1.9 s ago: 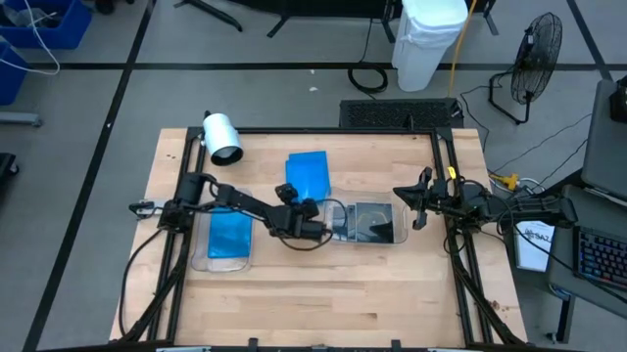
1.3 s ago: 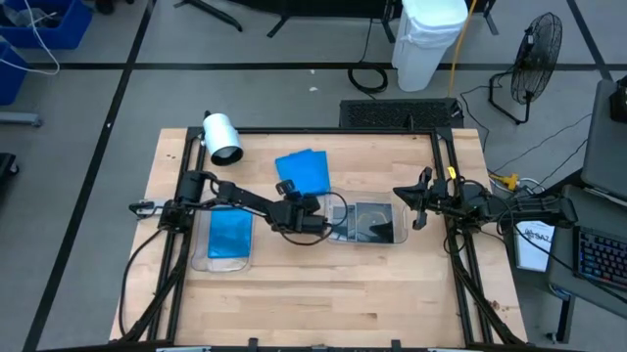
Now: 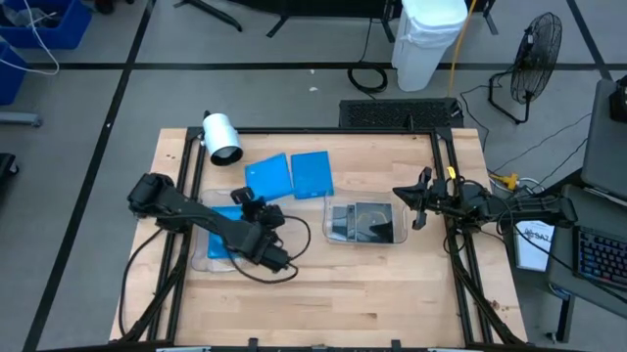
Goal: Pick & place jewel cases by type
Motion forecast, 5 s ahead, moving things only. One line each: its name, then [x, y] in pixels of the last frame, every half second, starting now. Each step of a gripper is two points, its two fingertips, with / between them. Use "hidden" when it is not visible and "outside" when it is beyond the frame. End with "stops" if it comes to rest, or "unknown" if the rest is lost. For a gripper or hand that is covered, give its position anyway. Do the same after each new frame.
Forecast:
blue jewel case: [268, 178] [266, 218] [282, 233] [264, 257] [240, 279] [287, 310] [267, 310] [258, 229] [265, 239] [280, 234] [295, 230]
robot's left gripper: [263, 198]/[265, 200] [257, 233]/[258, 236] [263, 246]/[264, 250] [242, 263]/[243, 267] [222, 285]/[222, 289] [248, 312]/[247, 317] [236, 314]/[236, 318] [234, 247]/[235, 251] [233, 284]/[233, 288] [268, 260]/[268, 263] [273, 244]/[274, 246]

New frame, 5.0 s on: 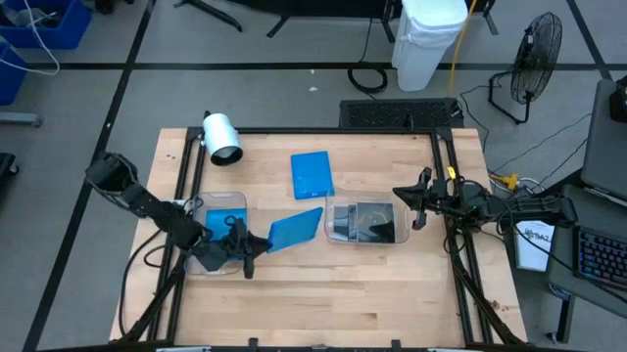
blue jewel case: [295, 230] [302, 228] [308, 227] [308, 235] [296, 237] [261, 231] [257, 232] [248, 235] [240, 240] stops
clear plastic tub with blue cases: [217, 233] [222, 232] [227, 232] [229, 232] stops
clear plastic tub with black cases: [367, 218] [373, 218] [378, 218] stops
robot's left gripper: [273, 244]/[274, 246] [278, 243]/[279, 245] [286, 240]/[286, 242] [289, 246]/[289, 248] [270, 241]/[270, 244] [233, 236]/[233, 239] [230, 233]/[230, 236] [229, 242]/[230, 246] [216, 258]/[217, 262] [210, 264]/[213, 268] [221, 261]/[223, 266]

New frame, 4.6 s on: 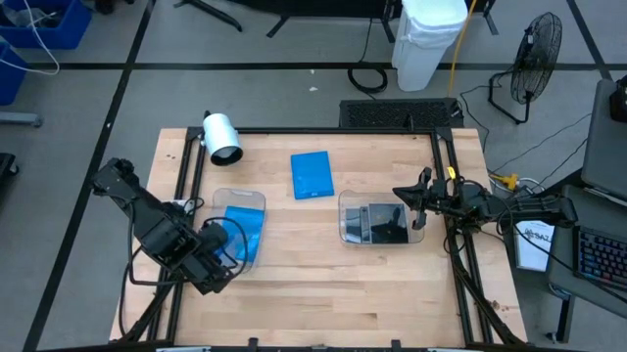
blue jewel case: [235, 238] [236, 237] [238, 236] [238, 234] [238, 232] [239, 230] [242, 228] [248, 229] [263, 237] [272, 243] [272, 243]
clear plastic tub with blue cases: [232, 231] [233, 231] [233, 231] [233, 231] [232, 231] [232, 231] [233, 230] [236, 230] [251, 237] [261, 241] [261, 242]
robot's left gripper: [210, 263]/[214, 267] [223, 260]/[225, 265] [217, 254]/[220, 258] [216, 241]/[226, 254] [228, 226]/[239, 240] [244, 230]/[253, 244] [244, 240]/[254, 253] [257, 240]/[264, 255] [256, 237]/[266, 249] [268, 241]/[275, 253] [280, 245]/[283, 260]

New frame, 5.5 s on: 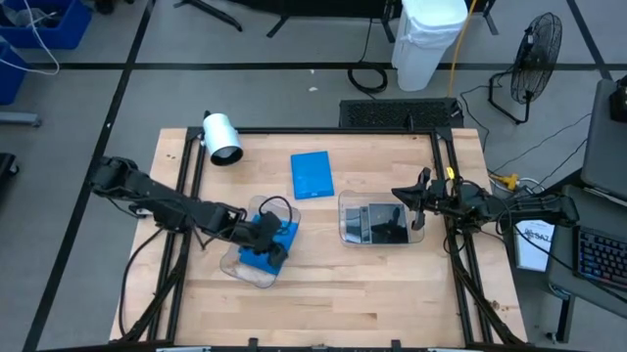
blue jewel case: [272, 242] [266, 241] [256, 244] [249, 245] [265, 248] [281, 252] [294, 253] [289, 242] [284, 227] [289, 214] [297, 213]
clear plastic tub with blue cases: [261, 242] [261, 242] [254, 238] [246, 238] [259, 237] [273, 236] [285, 237] [289, 237] [291, 221] [291, 207] [291, 207]
robot's left gripper: [282, 248]/[290, 257] [282, 234]/[292, 247] [269, 233]/[280, 245] [259, 237]/[267, 246] [267, 240]/[268, 242] [284, 248]/[284, 250] [277, 266]/[275, 268] [269, 253]/[267, 255] [262, 220]/[260, 222] [262, 205]/[260, 210] [273, 214]/[274, 220]

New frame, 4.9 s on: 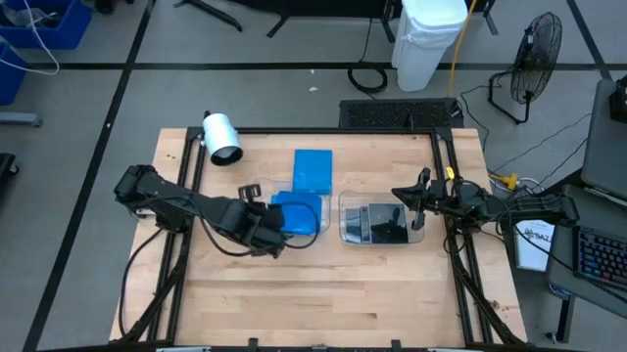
blue jewel case: [297, 213] [297, 212] [284, 208] [272, 204] [262, 201] [262, 201] [262, 201] [263, 202] [268, 205] [273, 207] [275, 209]
clear plastic tub with blue cases: [291, 207] [291, 207] [284, 205] [276, 202] [270, 199] [270, 199] [270, 199] [271, 201] [276, 210] [280, 220] [283, 227]
robot's left gripper: [264, 210]/[264, 216] [312, 238]/[313, 244] [313, 230]/[316, 235] [278, 221]/[282, 225] [263, 228]/[268, 232] [267, 236]/[269, 240] [254, 233]/[253, 236] [260, 214]/[259, 224] [254, 216]/[254, 219] [274, 231]/[275, 233] [263, 220]/[265, 222]

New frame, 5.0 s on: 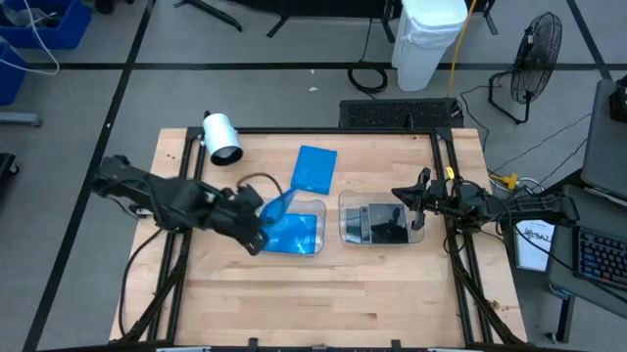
blue jewel case: [275, 209] [281, 226] [294, 237] [298, 239] [290, 237] [284, 236] [284, 236] [282, 231] [282, 233] [282, 233] [270, 241]
clear plastic tub with blue cases: [283, 227] [283, 227] [284, 232] [287, 232] [288, 233] [288, 233] [288, 233] [288, 229] [284, 231] [284, 231] [270, 240]
robot's left gripper: [263, 220]/[265, 222] [267, 231]/[268, 232] [283, 235]/[284, 236] [275, 239]/[281, 243] [272, 228]/[278, 233] [269, 181]/[277, 192] [284, 174]/[290, 188] [289, 171]/[289, 185] [292, 165]/[295, 179] [314, 192]/[321, 203] [310, 220]/[310, 221]

